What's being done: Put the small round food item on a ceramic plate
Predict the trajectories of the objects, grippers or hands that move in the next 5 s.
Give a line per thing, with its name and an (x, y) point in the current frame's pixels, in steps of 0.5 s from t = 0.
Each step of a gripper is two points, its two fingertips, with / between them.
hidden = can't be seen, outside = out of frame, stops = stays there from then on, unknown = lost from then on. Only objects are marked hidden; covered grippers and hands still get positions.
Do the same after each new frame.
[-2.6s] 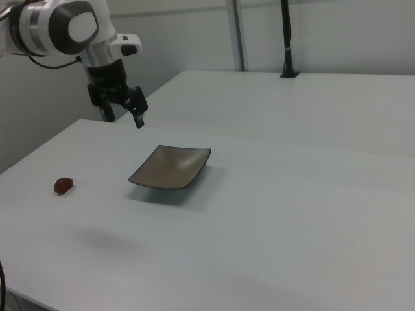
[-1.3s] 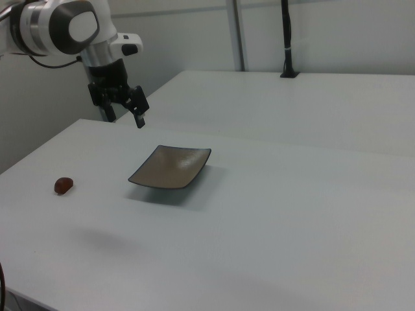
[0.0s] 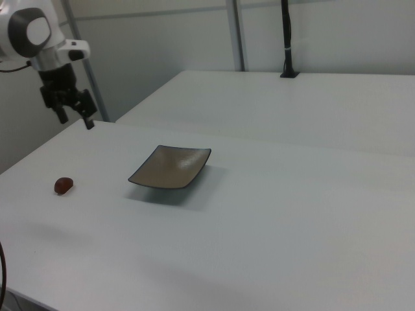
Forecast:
small reddish-brown food item: (64, 185) (64, 185) (64, 185) (64, 185) (64, 185) (64, 185) (64, 185) (64, 185) (66, 174) (68, 158) (73, 130)
gripper: (91, 128)/(67, 123) (64, 136)/(41, 130) (59, 147)/(38, 142) (58, 166)/(37, 161) (62, 177)/(42, 172) (70, 183)/(50, 179) (73, 186)/(54, 181) (72, 190)/(58, 186) (67, 188)/(64, 187) (71, 164)/(68, 163) (73, 133)/(69, 132)

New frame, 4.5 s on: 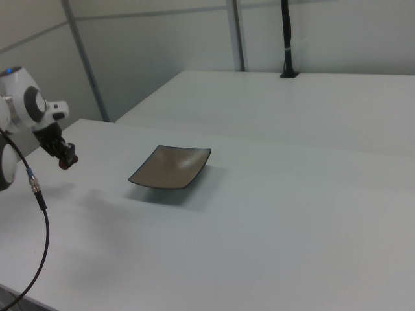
small reddish-brown food item: (68, 161) (70, 130) (99, 124) (128, 118) (153, 137) (169, 154) (172, 168) stops
gripper: (71, 166)/(68, 166) (72, 135)/(69, 135) (99, 116)/(95, 116) (134, 124)/(130, 124) (163, 140)/(159, 140) (175, 159)/(172, 159) (176, 172)/(172, 172) (184, 173)/(164, 173) (185, 165)/(160, 165) (178, 135)/(151, 135) (173, 122)/(143, 119)

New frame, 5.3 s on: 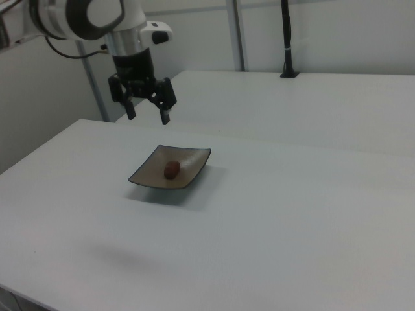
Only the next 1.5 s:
gripper: (165, 123)/(134, 119) (133, 130)/(103, 125) (142, 131)/(114, 127) (149, 135)/(120, 131)

